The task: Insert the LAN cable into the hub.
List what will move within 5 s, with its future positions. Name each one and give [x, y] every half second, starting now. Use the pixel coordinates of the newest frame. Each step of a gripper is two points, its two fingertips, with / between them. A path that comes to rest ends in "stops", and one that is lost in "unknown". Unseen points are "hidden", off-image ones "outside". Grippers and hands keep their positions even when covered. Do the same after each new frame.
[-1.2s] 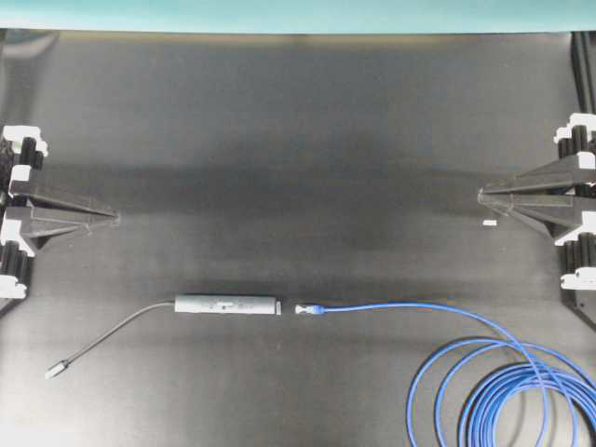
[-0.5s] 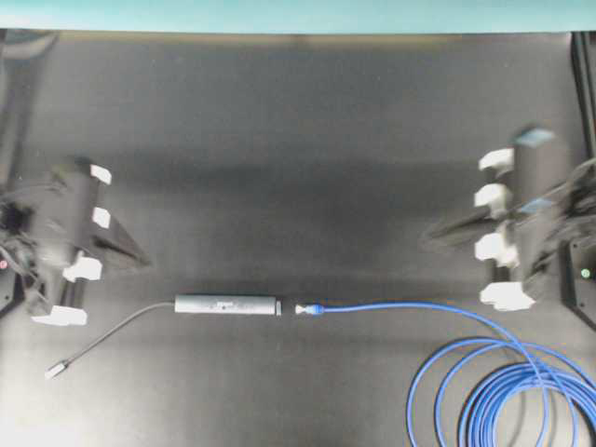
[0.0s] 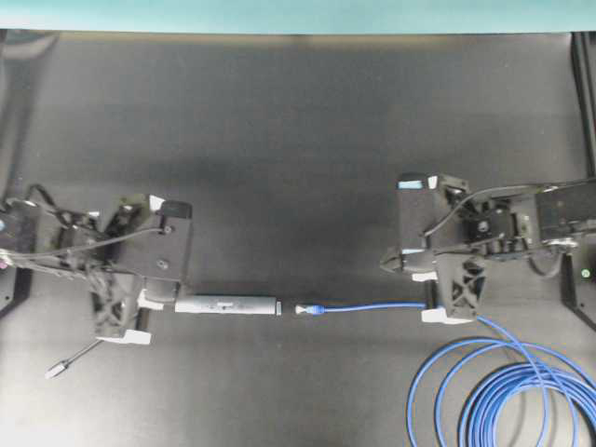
silver USB hub: [225, 305] [225, 305] [225, 305] [225, 306] [223, 305] [221, 302] [218, 298] [216, 297] [221, 298] [228, 299] [234, 298]
left gripper: [184, 285]/[183, 291] [201, 279]/[195, 317] [213, 283]/[210, 324] [229, 290]/[228, 320] [240, 294]/[239, 315] [242, 291]/[241, 312] [245, 289]/[243, 308] [246, 287]/[244, 307] [251, 289]/[249, 309] [260, 291]/[257, 311] [268, 292]/[265, 311]
right gripper: [381, 262]/[381, 266] [368, 262]/[368, 266] [366, 262]/[366, 267] [367, 265]/[367, 270] [361, 271]/[361, 279] [344, 280]/[344, 297] [328, 289]/[328, 316] [315, 301]/[316, 323] [312, 304]/[313, 315] stops

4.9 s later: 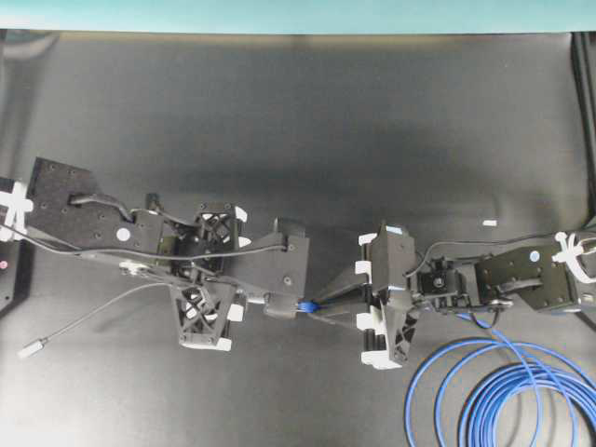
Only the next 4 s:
silver USB hub: [233, 298] [237, 299] [243, 300] [248, 300] [250, 301] [241, 301] [234, 301] [230, 298] [226, 295]
left gripper: [267, 291]/[264, 311] [271, 293]/[268, 313] [277, 295]/[274, 314] [283, 296]/[280, 315] [285, 297]/[282, 316] [275, 296]/[272, 315] [266, 295]/[263, 314] [262, 291]/[259, 310] [257, 288]/[255, 306]
right gripper: [310, 301]/[309, 314] [311, 303]/[310, 315] [310, 303]/[309, 315] [308, 303]/[308, 315] [307, 302]/[307, 316] [308, 295]/[307, 318] [320, 286]/[319, 317] [369, 271]/[371, 309] [417, 256]/[421, 301]

